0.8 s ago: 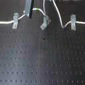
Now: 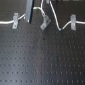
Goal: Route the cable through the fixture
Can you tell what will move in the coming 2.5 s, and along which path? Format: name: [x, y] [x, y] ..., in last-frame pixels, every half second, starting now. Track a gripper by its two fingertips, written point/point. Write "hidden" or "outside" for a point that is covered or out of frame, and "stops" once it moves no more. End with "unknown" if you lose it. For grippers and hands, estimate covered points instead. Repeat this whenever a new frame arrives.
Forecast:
white cable: [44, 15] [44, 16] [44, 17] [45, 17] [44, 17] [43, 18]
robot gripper: [48, 3]/[49, 2] [47, 7]/[49, 5] [47, 10]/[48, 9] [46, 14]/[47, 12] [44, 15]/[45, 14] [42, 17]/[44, 15]

